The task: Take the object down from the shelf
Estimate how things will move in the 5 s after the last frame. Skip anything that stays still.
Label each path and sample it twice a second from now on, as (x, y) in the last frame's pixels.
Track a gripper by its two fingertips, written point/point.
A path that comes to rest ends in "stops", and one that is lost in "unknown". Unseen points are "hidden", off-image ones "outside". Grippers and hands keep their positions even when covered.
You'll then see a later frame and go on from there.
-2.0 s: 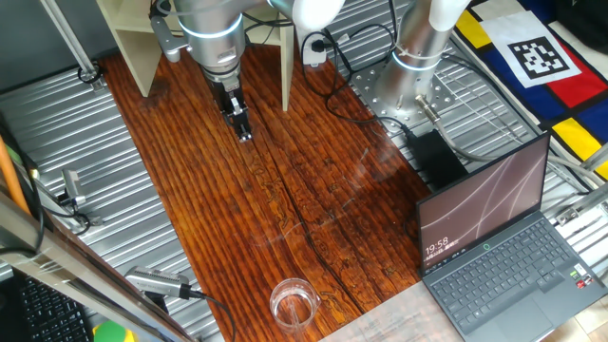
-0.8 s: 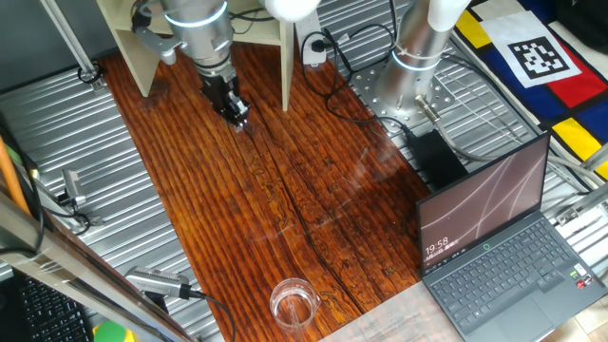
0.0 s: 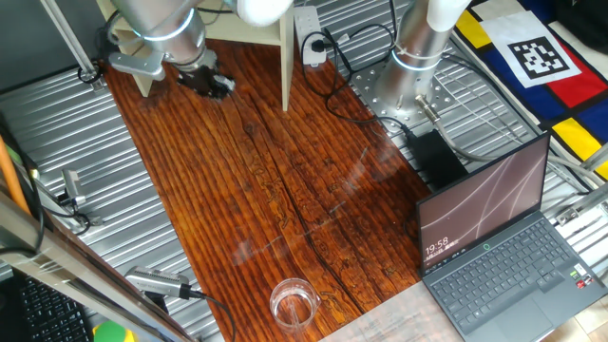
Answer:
gripper: (219, 101)/(219, 101) (198, 75)/(198, 75) (187, 74)/(187, 74) (185, 79)/(185, 79) (185, 79)/(185, 79) (177, 64)/(175, 64) (164, 37)/(148, 39) (170, 8)/(137, 16) stops

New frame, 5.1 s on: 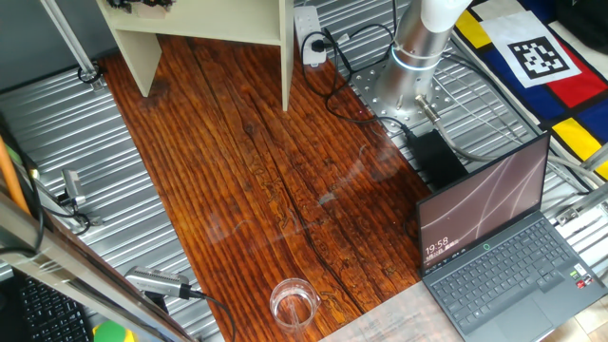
gripper: (168, 12)/(134, 12) (169, 11)/(135, 7) (162, 10)/(136, 8) (167, 8)/(132, 9) (167, 9)/(132, 11) (164, 10)/(129, 10) (165, 8)/(130, 8) (163, 4)/(128, 5) (163, 0)/(129, 0) (164, 1)/outside (164, 5)/(140, 3)

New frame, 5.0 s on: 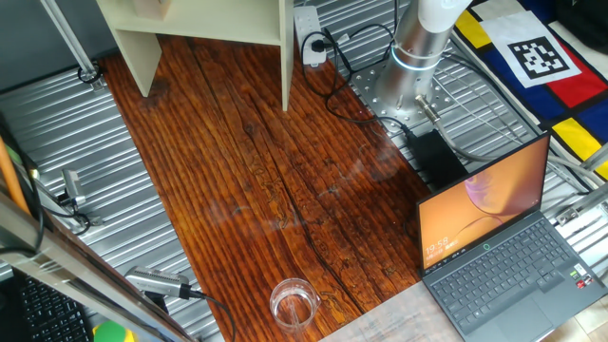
wooden block: (152, 5) (158, 18) (162, 44) (170, 71) (171, 81) (170, 83) (171, 82) (172, 83) (179, 97) (199, 135) (210, 160)
gripper: (164, 4)/(140, 2) (169, 19)/(145, 15) (173, 46)/(149, 39) (181, 73)/(159, 64) (179, 84)/(158, 75) (179, 84)/(157, 75) (180, 82)/(156, 77) (181, 82)/(158, 77) (188, 99)/(166, 92) (208, 142)/(188, 134) (221, 162)/(201, 155)

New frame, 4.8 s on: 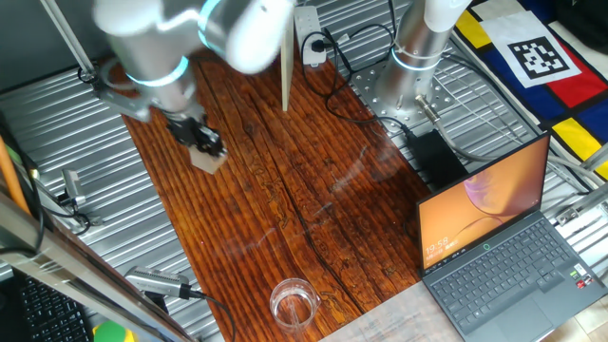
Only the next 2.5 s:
wooden block: (208, 157) (214, 164) stops
gripper: (218, 160)/(199, 152) (222, 168)/(203, 160) (224, 167)/(204, 161) (222, 163)/(200, 158) (203, 136)/(186, 131) (197, 118)/(196, 117)

